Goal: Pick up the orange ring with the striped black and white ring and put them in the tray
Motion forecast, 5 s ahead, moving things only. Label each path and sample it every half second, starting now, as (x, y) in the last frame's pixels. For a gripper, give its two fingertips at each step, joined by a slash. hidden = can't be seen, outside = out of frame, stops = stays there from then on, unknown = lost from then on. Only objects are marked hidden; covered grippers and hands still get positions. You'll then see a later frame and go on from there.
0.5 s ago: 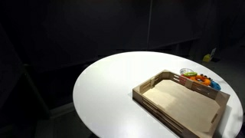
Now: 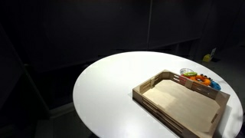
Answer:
gripper: outside outside (241, 33)/(233, 38) (237, 45)/(228, 51) (236, 48)/(226, 53) (233, 55)/(223, 61) (229, 65)/(219, 71) (221, 72)/(211, 77) (213, 71)/(203, 76) (210, 72)/(200, 78) (208, 76)/(200, 80)

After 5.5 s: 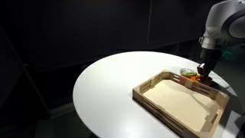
orange ring: (201, 80) (201, 76) (201, 72) (195, 71) (189, 79) (186, 90) (187, 97) (186, 102) stops
black and white striped ring: (206, 78) (206, 73) (205, 68) (200, 67) (194, 74) (190, 84) (190, 91) (188, 95) stops
gripper: (205, 79)/(202, 80) (204, 77)/(203, 78) (205, 70)/(204, 71) (200, 66)/(198, 67) (193, 75)/(192, 76) (189, 85)/(188, 87) (190, 92)/(189, 94) (192, 90)/(187, 96) (197, 80)/(188, 89) (212, 67)/(203, 74) (238, 48)/(227, 54)

